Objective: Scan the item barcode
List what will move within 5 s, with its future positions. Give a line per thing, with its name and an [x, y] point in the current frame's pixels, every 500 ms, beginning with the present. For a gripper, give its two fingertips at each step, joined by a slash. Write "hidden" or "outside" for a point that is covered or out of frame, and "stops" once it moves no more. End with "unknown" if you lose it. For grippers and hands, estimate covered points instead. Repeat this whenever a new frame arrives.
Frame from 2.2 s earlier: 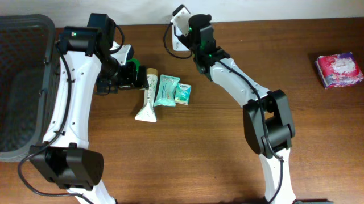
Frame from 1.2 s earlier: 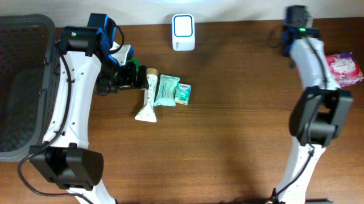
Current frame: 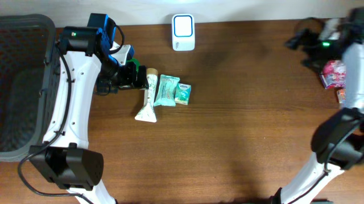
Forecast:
small teal tissue pack: [183, 93] [183, 93] [183, 93] [186, 94] [190, 95] [194, 100] [196, 98] [197, 98] [207, 73] [201, 75] hidden
robot's right gripper: [278, 44]/[294, 59] [178, 84]/[192, 83] [174, 94]/[181, 94] [182, 93]/[188, 93] [183, 90]/[184, 90] [195, 100]/[195, 100] [216, 86]/[224, 91] [197, 99]/[199, 100] [208, 71]/[209, 72] [203, 75]/[203, 75] [210, 72]/[210, 72]

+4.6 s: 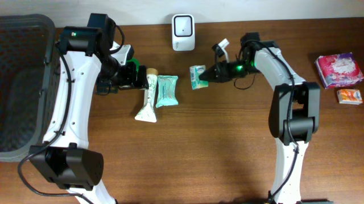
small teal tissue pack: [198, 77] hidden hidden hidden hidden [332, 99] stops
robot's right gripper: [200, 78]/[200, 78] [212, 57]/[212, 57] [191, 24]/[191, 24] [235, 22]/[235, 22] [345, 71]/[345, 71] [328, 100]/[328, 101] [337, 81]/[355, 101] [266, 43]/[284, 56] [170, 77]/[190, 78] [157, 90]/[173, 89] [164, 93]/[177, 92]

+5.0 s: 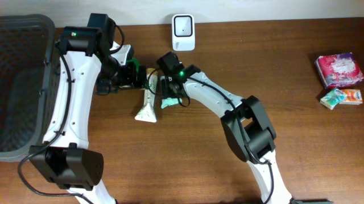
mint green wipes pouch: [170, 92] [178, 92] [183, 91] [186, 87] [189, 83] [195, 79] [193, 79] [192, 73] [196, 80] [199, 76] [203, 53]
robot's right gripper: [164, 93]/[177, 92] [174, 92]/[186, 91] [170, 91]/[183, 87] [175, 93]/[182, 90] [184, 83]/[184, 83] [194, 74]/[194, 74] [194, 78]/[194, 78] [194, 69]/[194, 69] [194, 72]/[194, 72] [190, 67]/[190, 67] [189, 23]/[189, 23]

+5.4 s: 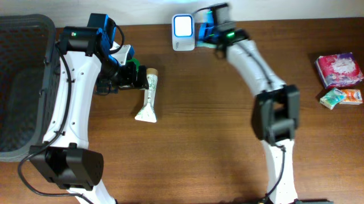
mint green wipes pouch: [206, 35] [259, 66] [312, 96] [344, 115] stops
white tube with gold cap: [148, 96] [148, 96] [148, 96] [148, 96] [148, 96] [148, 96] [148, 96] [149, 96] [149, 96] [150, 96] [206, 98]
robot's left gripper: [119, 90]/[148, 87] [119, 90]/[148, 87] [119, 90]/[148, 87] [119, 90]/[148, 87] [119, 90]/[148, 87] [119, 90]/[148, 87] [119, 90]/[148, 87] [126, 75]/[153, 71] [146, 96]/[164, 95] [149, 96]/[155, 96] [207, 97]/[207, 97]
robot's right gripper: [219, 30]/[219, 30] [350, 71]/[350, 71] [359, 100]/[359, 101] [337, 84]/[353, 105] [241, 41]/[264, 51] [238, 50]/[264, 57] [278, 55]/[304, 66] stops

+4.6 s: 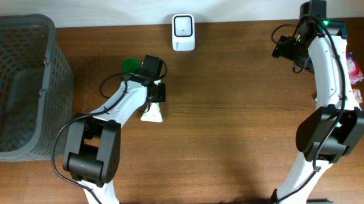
white tube with gold cap: [154, 96] [209, 97] [222, 93] [222, 93] [221, 93] [215, 96] [212, 94] [196, 42] [191, 28] [246, 58] [340, 111]
robot's left gripper: [155, 96]/[155, 96] [209, 94]/[211, 93] [160, 73]/[186, 66] [107, 90]/[136, 82] [110, 93]/[138, 87] stops
robot's right gripper: [278, 55]/[304, 66] [278, 55]/[304, 66] [278, 55]/[304, 66] [261, 56]/[284, 68] [217, 88]/[233, 88] [210, 97]/[220, 97] [208, 94]/[208, 93] [194, 36]/[194, 36] [184, 24]/[185, 24] [287, 45]/[287, 45] outside

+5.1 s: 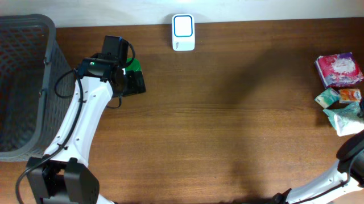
white tube with gold cap: [358, 122] [357, 137] [357, 143] hidden [357, 143] stops
small jar with green lid: [133, 70] [133, 70] [133, 70] [133, 70] [133, 70] [136, 71] [154, 76] [214, 93] [218, 95] stops
robot's left gripper: [110, 94]/[138, 87] [110, 94]/[138, 87] [110, 94]/[138, 87] [110, 94]/[138, 87] [118, 60]/[146, 53] [120, 66]/[143, 65] [142, 60]/[158, 60] [212, 86]/[229, 93] [150, 59]/[179, 63] [130, 80]/[156, 77] [124, 80]/[151, 76]
robot's right gripper: outside [359, 132]/[361, 135] [317, 61]/[327, 76] [281, 46]/[308, 58] [291, 47]/[317, 60] [291, 47]/[317, 60] [291, 47]/[317, 60] [291, 47]/[317, 60] [291, 47]/[317, 60] [236, 70]/[259, 76] [202, 93]/[227, 95]

